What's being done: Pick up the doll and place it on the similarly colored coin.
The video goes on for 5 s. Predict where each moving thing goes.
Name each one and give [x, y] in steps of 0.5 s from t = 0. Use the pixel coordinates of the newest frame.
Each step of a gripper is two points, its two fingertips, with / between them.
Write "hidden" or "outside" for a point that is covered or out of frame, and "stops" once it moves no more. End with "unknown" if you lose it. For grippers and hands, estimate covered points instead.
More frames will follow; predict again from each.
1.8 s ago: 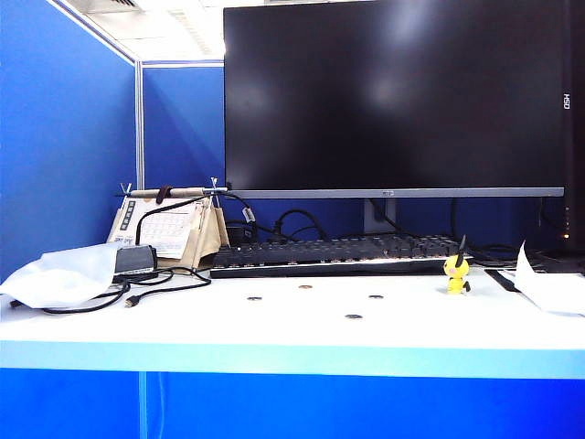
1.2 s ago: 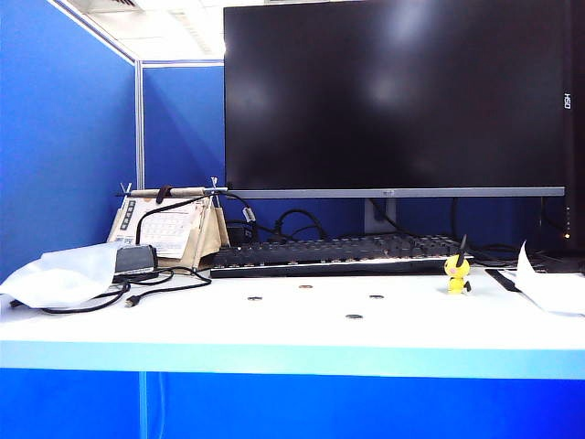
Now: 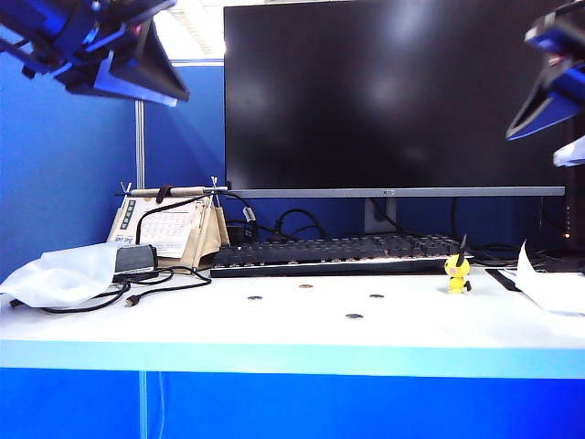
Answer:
yellow Pichu doll: [457, 272] [457, 272] [457, 272] [457, 272] [457, 272] [457, 272] [465, 274] [471, 274] [472, 275] [450, 262] [417, 241]
robot's left gripper: [176, 101]/[187, 98] [175, 160]/[186, 156] [212, 152]/[223, 148] [244, 145]/[256, 140] [257, 119]/[270, 111] [258, 118]/[270, 110] [257, 127]/[270, 119] [267, 128]/[280, 119] [269, 128]/[281, 119] [269, 128]/[281, 119] [264, 127]/[276, 119]
robot's right gripper: [512, 135]/[556, 157] [468, 182]/[536, 200] [411, 226]/[473, 231] [410, 245]/[470, 248] [438, 260]/[498, 266] [433, 280]/[493, 285] [447, 281]/[481, 283] [464, 281]/[488, 282] [458, 286]/[475, 287] [449, 285]/[465, 287] [433, 239]/[448, 241]

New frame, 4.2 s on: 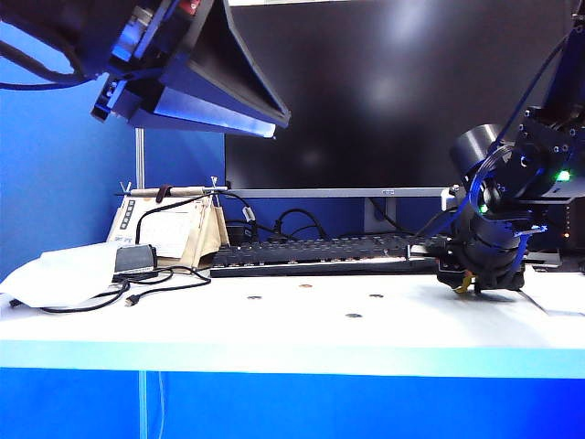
yellow Pichu doll: [471, 275] [437, 254] [403, 233] [368, 211] [352, 215] [335, 225] [318, 253] [311, 259] [316, 268] stops
robot's left gripper: [269, 127]/[281, 119] [269, 128]/[281, 119] [264, 126]/[277, 118] [263, 123]/[275, 114] [254, 111]/[266, 102] [251, 115]/[263, 106] [250, 119]/[262, 110] [248, 123]/[260, 114] stops
robot's right gripper: [456, 286]/[473, 287] [445, 272]/[461, 274] [412, 237]/[427, 240] [349, 216]/[363, 219] [325, 224]/[338, 225] [316, 231]/[328, 231] [293, 271]/[305, 270] [289, 270]/[301, 269] [300, 283]/[312, 282] [299, 284]/[312, 283] [291, 285]/[308, 283]

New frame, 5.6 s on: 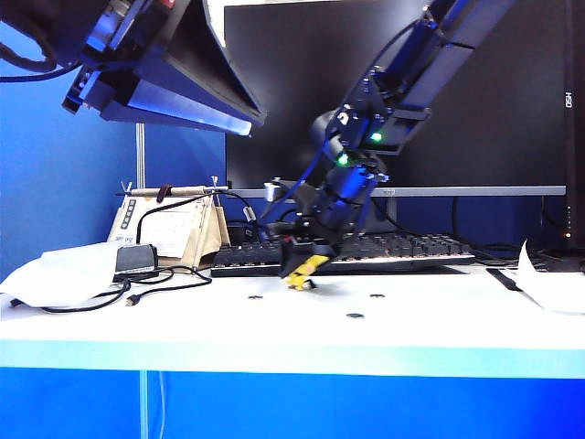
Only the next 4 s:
yellow Pichu doll: [308, 270] [297, 273] [295, 276] stops
robot's left gripper: [245, 126]/[257, 117] [245, 126]/[257, 117] [246, 125]/[258, 117] [167, 32]/[181, 26] outside outside outside stops
robot's right gripper: [281, 276]/[299, 275] [273, 275]/[291, 274] [273, 258]/[294, 256] [309, 155]/[331, 157] [388, 48]/[411, 55] outside outside outside outside

